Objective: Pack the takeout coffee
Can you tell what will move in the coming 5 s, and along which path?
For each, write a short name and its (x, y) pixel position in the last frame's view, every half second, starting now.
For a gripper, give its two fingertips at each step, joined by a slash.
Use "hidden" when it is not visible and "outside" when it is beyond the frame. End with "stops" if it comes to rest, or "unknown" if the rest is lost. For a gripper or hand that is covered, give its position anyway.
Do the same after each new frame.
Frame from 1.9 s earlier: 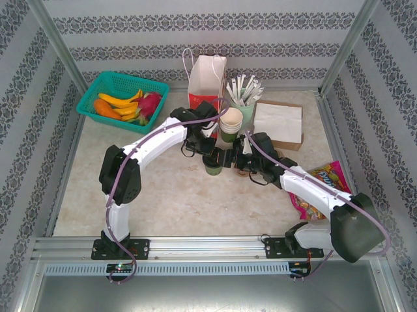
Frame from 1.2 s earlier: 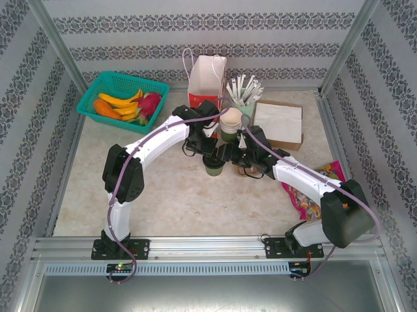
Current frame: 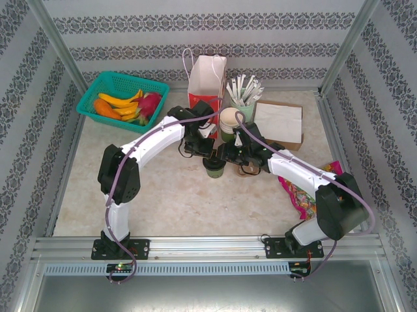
green coffee cup with black lid: (214, 165) (216, 169) (214, 169) (213, 168) (214, 168) (214, 168) (215, 168) (219, 165) (229, 157) (246, 148) (267, 140)
robot's left gripper: (207, 157)/(208, 157) (207, 160)/(209, 160) (206, 160)/(208, 161) (206, 158)/(209, 158) (191, 147)/(201, 147) (171, 155)/(193, 151) (173, 161)/(195, 157) (175, 162)/(197, 159) (176, 162)/(197, 158) (176, 161)/(198, 158) (180, 162)/(202, 159)
robot's right gripper: (219, 154)/(226, 157) (216, 156)/(227, 159) (215, 160)/(229, 163) (214, 163)/(228, 165) (212, 162)/(228, 165) (207, 161)/(227, 162) (207, 164)/(228, 164) (207, 163)/(224, 163) (225, 149)/(241, 153) (239, 136)/(254, 142) (269, 130)/(284, 138)

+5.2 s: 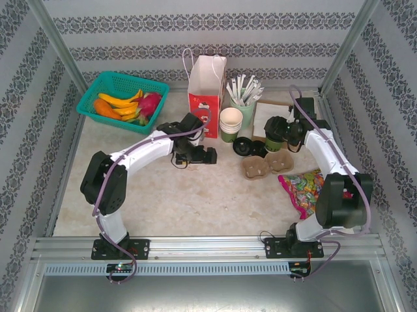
green coffee cup with black lid: (275, 136) (276, 129) (277, 129) (275, 133) (272, 127) stops
brown cardboard cup carrier: (268, 165) (268, 165) (268, 165) (264, 166) (254, 168) (251, 170) stops
cardboard box of white napkins: (277, 124) (279, 118) (280, 113) (281, 113) stops
robot's left gripper: (191, 162)/(212, 163) (226, 166)/(244, 170) (234, 168)/(250, 171) (233, 172)/(244, 174) (226, 176)/(234, 178) (218, 177)/(228, 180) (210, 163)/(226, 168) (185, 124)/(207, 117) (178, 103)/(196, 89) (186, 106)/(201, 93) (190, 103)/(198, 96)
robot's right gripper: (269, 128)/(284, 136) (270, 122)/(285, 130) (271, 121)/(286, 128) (269, 127)/(284, 134) (267, 119)/(280, 127) (264, 118)/(281, 128) (270, 117)/(289, 127) (259, 142)/(279, 152) (259, 143)/(279, 154) (262, 143)/(282, 154) (264, 147)/(285, 157)

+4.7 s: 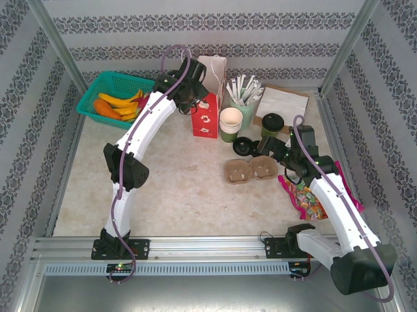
red and white paper bag: (208, 96) (205, 96) (204, 102) (179, 121) (181, 142) (190, 161) (195, 169) stops
brown cardboard cup carrier: (251, 170) (251, 170) (251, 170) (251, 170) (251, 170) (252, 170) (253, 169) (255, 166) (257, 162) (261, 158) (266, 155)
robot's left gripper: (189, 105)/(200, 95) (189, 101)/(194, 96) (184, 98)/(185, 97) (153, 120)/(154, 120) (146, 139)/(146, 139) (157, 149)/(157, 149) (163, 155)/(163, 154) (159, 157)/(169, 156) (154, 150)/(172, 153) (167, 114)/(183, 124) (200, 109)/(206, 119)
robot's right gripper: (263, 146)/(283, 156) (264, 147)/(285, 157) (262, 149)/(283, 159) (247, 162)/(268, 168) (244, 173)/(261, 174) (247, 171)/(257, 171) (249, 171)/(254, 171) (253, 168)/(254, 168) (258, 162)/(260, 162) (274, 154)/(276, 155) (273, 155)/(274, 155)

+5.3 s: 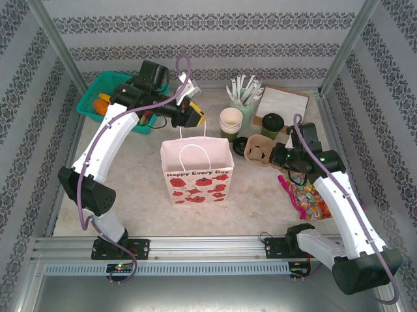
red and white paper bag: (197, 170) (202, 165) (203, 164) (203, 164) (204, 166) (206, 166) (207, 166) (209, 165) stops
brown cardboard cup carrier: (268, 153) (264, 147) (248, 127) (215, 120) (211, 130) (212, 141) (212, 151) (211, 158) (210, 164) stops
robot's left gripper: (203, 116)/(205, 120) (203, 113)/(204, 113) (206, 117)/(206, 117) (206, 117)/(206, 117) (205, 113)/(206, 113) (206, 112)/(206, 112) (205, 111)/(205, 111) (203, 105)/(203, 105) (203, 104)/(203, 104) (200, 103)/(205, 105) (163, 122)/(183, 130)
robot's right gripper: (273, 156)/(274, 156) (269, 152)/(270, 153) (253, 127)/(254, 128) (217, 120)/(217, 120) (214, 132)/(215, 133) (215, 144)/(216, 144) (218, 151)/(219, 151) (216, 157)/(217, 157) (216, 164)/(217, 164) stops

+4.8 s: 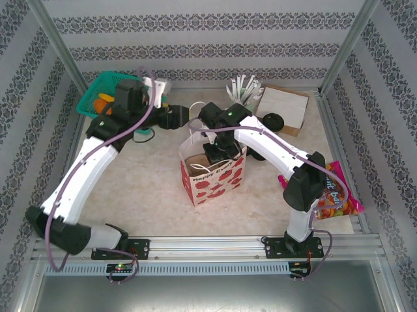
red and white paper bag: (212, 166) (212, 166) (212, 166) (212, 164) (212, 159) (214, 157) (212, 157) (210, 157) stops
brown cardboard cup carrier: (208, 164) (208, 162) (207, 161) (208, 160) (210, 157) (213, 156) (207, 160) (205, 161) stops
robot's left gripper: (173, 108)/(190, 112) (172, 142)/(188, 162) (192, 146)/(197, 163) (192, 145)/(196, 160) (198, 143)/(199, 145) (196, 151)/(196, 151) (193, 146)/(200, 167) (172, 103)/(186, 112) (191, 107)/(198, 112) (193, 108)/(193, 108) (187, 110)/(187, 110)

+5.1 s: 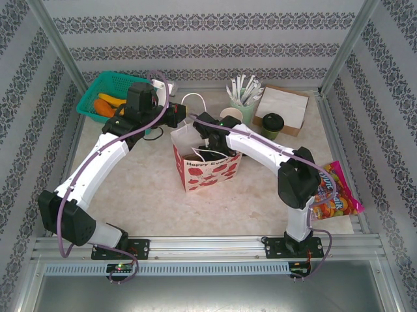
red and white paper bag: (207, 155) (207, 153) (207, 153) (207, 153) (207, 154) (207, 154) (207, 153) (207, 152) (206, 152) (206, 153) (217, 155)
robot's right gripper: (210, 165)/(211, 164) (211, 171)/(212, 170) (209, 171)/(214, 170) (201, 167)/(219, 163) (211, 167)/(212, 167) (212, 175)/(213, 175) (211, 175)/(212, 174) (207, 166)/(207, 165) (209, 172)/(210, 172) (210, 175)/(212, 174) (203, 161)/(214, 159)

